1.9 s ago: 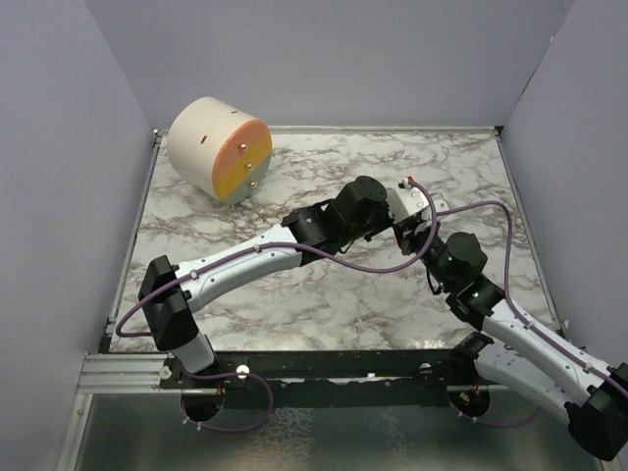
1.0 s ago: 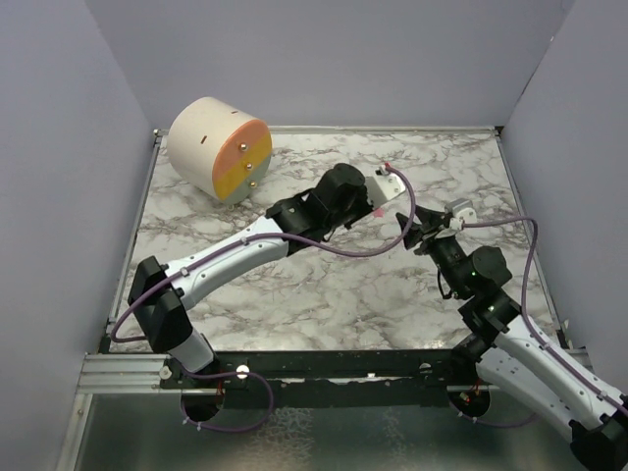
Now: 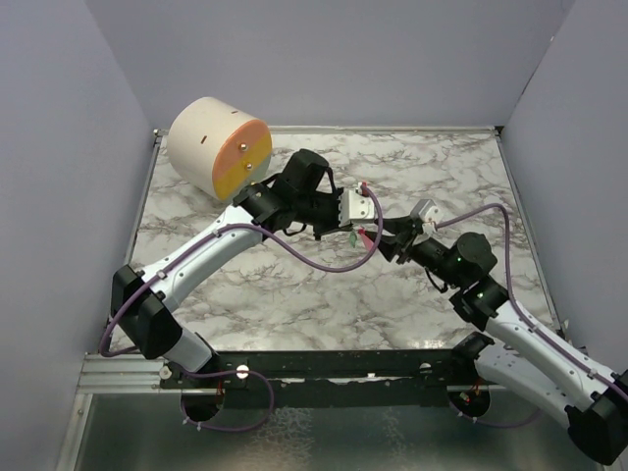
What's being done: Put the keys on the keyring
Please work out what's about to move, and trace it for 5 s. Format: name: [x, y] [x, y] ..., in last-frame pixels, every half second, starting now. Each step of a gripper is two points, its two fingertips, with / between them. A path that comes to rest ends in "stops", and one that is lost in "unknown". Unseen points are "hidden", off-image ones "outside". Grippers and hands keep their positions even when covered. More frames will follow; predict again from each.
keyring with pink strap: [366, 238] [365, 245] [364, 251] [364, 251] [365, 249] [365, 246] [367, 243] [375, 242] [386, 236] [393, 235] [389, 239]
key with green tag: [353, 238] [353, 244] [352, 248] [352, 248] [354, 246] [356, 242] [359, 239] [370, 238] [381, 233] [385, 233] [382, 237]
robot's left gripper: [353, 229]/[353, 229] [354, 237]/[354, 237] [355, 239]/[355, 239] [355, 238]/[355, 238] [354, 236]/[354, 236] [354, 235]/[354, 235] [353, 210]/[355, 224] [330, 194]/[346, 217] [350, 214]/[371, 237] [364, 225]/[386, 251] [373, 230]/[394, 257]
robot's right gripper: [366, 230]/[374, 220] [359, 234]/[364, 226] [358, 233]/[359, 232] [357, 233]/[359, 230] [357, 232]/[358, 230] [356, 231]/[357, 230] [363, 224]/[364, 223] [378, 224]/[379, 222] [393, 217]/[395, 216] [401, 219]/[402, 218] [398, 221]/[399, 220]

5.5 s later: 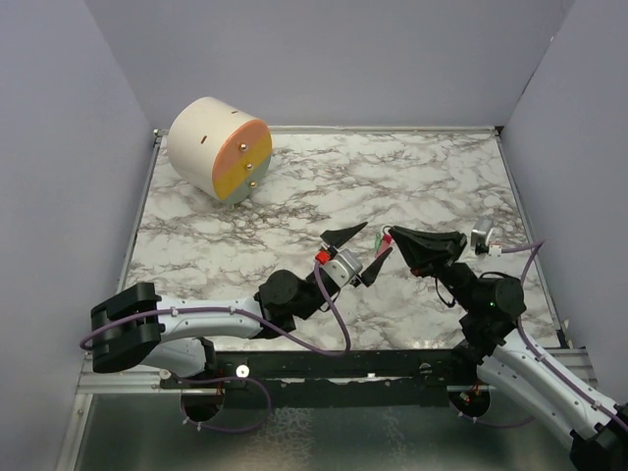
keyring with pink strap: [385, 243] [388, 247] [392, 249] [402, 243] [412, 246] [415, 253] [411, 254] [407, 254] stops
key with green tag: [378, 241] [379, 243] [381, 244] [393, 242] [403, 243] [404, 245] [398, 247] [394, 249] [394, 249] stops
robot's left gripper: [371, 224]/[392, 247] [381, 235]/[392, 247] [389, 242]/[389, 242] [402, 241]/[402, 242] [409, 236]/[420, 251] [371, 226]/[390, 249] [361, 194]/[385, 228] [379, 214]/[391, 245] [386, 222]/[390, 239] [391, 224]/[392, 235] [392, 226]/[393, 234]
robot's right gripper: [391, 227]/[392, 226] [395, 228]/[396, 227] [396, 229]/[397, 228] [405, 227]/[405, 226] [413, 225]/[414, 224] [414, 230]/[415, 228] [405, 231]/[406, 229] [402, 230]/[403, 229] [403, 230]/[404, 228] [400, 230]/[401, 229] [396, 231]/[397, 229]

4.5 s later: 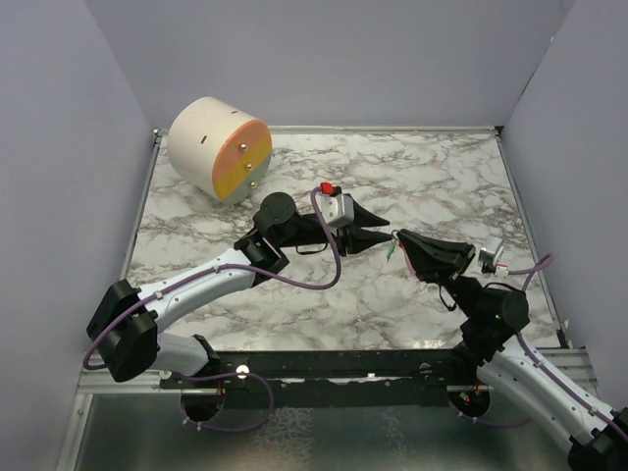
keyring with pink strap: [405, 253] [403, 252] [403, 252] [403, 252] [400, 246] [386, 218] [384, 213] [382, 215] [384, 214] stops
key with green tag: [391, 250] [389, 250] [389, 250] [389, 249] [387, 244] [376, 228] [375, 221] [374, 220] [374, 222] [378, 226] [376, 234]
robot's left gripper: [391, 224]/[392, 235] [392, 226]/[393, 234] [392, 229]/[393, 233] [395, 231]/[395, 231] [393, 227]/[393, 227] [380, 212]/[380, 212] [380, 195]/[380, 195] [379, 205]/[379, 205] [380, 207]/[380, 207] [381, 209]/[381, 209] [378, 218]/[378, 218]
robot's right gripper: [400, 230]/[401, 229] [396, 231]/[397, 229] [396, 231]/[397, 230] [396, 231]/[397, 230] [395, 230]/[400, 223] [403, 220]/[414, 209] [382, 220]/[396, 209] [380, 220]/[395, 208] [377, 219]/[390, 209] [384, 215]/[389, 211] [387, 214]/[392, 210]

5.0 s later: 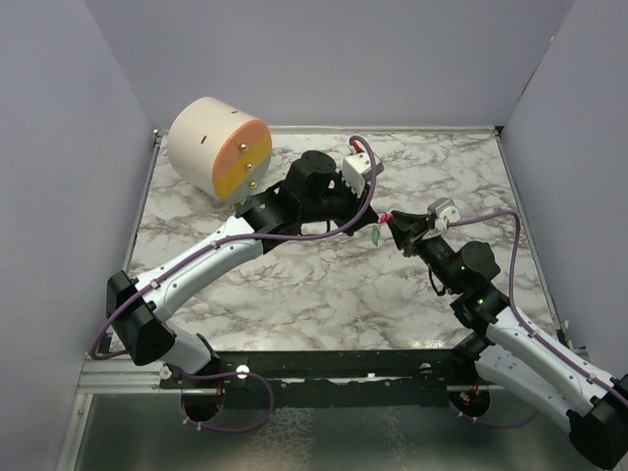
keyring with pink strap: [387, 218] [383, 211] [371, 216] [378, 212] [383, 211] [387, 215] [391, 210] [386, 201] [382, 213] [377, 225] [371, 233]
key with green tag: [376, 235] [370, 225] [371, 225] [373, 222] [377, 221] [381, 227] [385, 226] [386, 225] [380, 229] [373, 233] [365, 239]
robot's right gripper: [387, 214]/[393, 210] [389, 214]/[394, 211] [386, 218]/[393, 213] [380, 223]/[395, 212] [374, 227]/[383, 219] [378, 220]/[380, 219] [385, 217]/[387, 216] [389, 216]/[391, 215] [397, 214]/[408, 210] [398, 217]/[416, 208] [382, 226]/[391, 219]

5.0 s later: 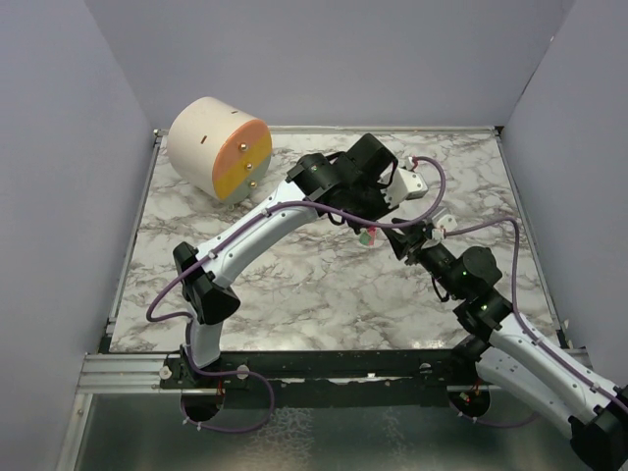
keyring with pink strap: [371, 233] [373, 238] [376, 241] [374, 241] [384, 235] [386, 236] [380, 245] [379, 246] [382, 246] stops
key with green tag: [365, 238] [366, 244] [369, 245] [372, 244] [381, 236] [382, 232] [375, 241] [374, 243] [375, 245] stops
robot's left gripper: [371, 226]/[371, 226] [372, 231]/[372, 231] [376, 233]/[376, 233] [379, 230]/[379, 230] [379, 218]/[383, 230] [360, 200]/[371, 220] [383, 210]/[388, 225] [387, 220]/[389, 230] [386, 226]/[387, 235] [392, 226]/[392, 235] [392, 231]/[392, 237]
robot's right gripper: [383, 225]/[392, 218] [378, 229]/[386, 221] [378, 227]/[383, 223] [383, 226]/[384, 224] [394, 221]/[395, 220] [396, 223]/[398, 222] [388, 230]/[390, 229] [389, 233]/[390, 231] [392, 234]/[393, 232] stops

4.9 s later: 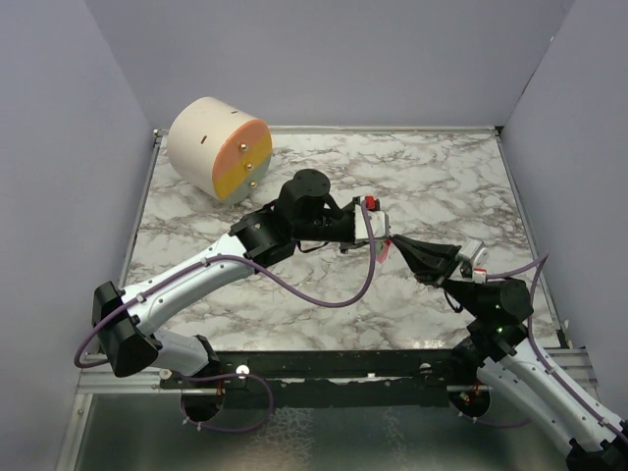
keyring with pink strap: [385, 248] [385, 248] [384, 238] [392, 234] [401, 230] [396, 231] [395, 235] [395, 233] [395, 228] [394, 223] [394, 220]
key with green tag: [379, 246] [379, 245] [378, 238] hidden hidden [417, 229] [414, 226] [406, 227] [397, 229] [389, 232] [367, 237]
robot's left gripper: [392, 230]/[392, 237] [392, 236]/[392, 236] [388, 228]/[388, 228] [395, 209]/[395, 209] [407, 226]/[408, 226] [402, 220]/[402, 220] [401, 227]/[401, 227] [400, 221]/[400, 221] [397, 222]/[397, 222] [382, 232]/[382, 232] [372, 230]/[372, 230]
robot's right gripper: [393, 236]/[394, 234] [393, 235]/[394, 234] [388, 236]/[406, 218] [380, 233]/[402, 211] [385, 227]/[403, 212] [396, 218]/[400, 216] [395, 219]/[398, 217] [400, 218]/[403, 216] [400, 221]/[404, 219] [399, 220]/[406, 217] [404, 217]/[412, 214]

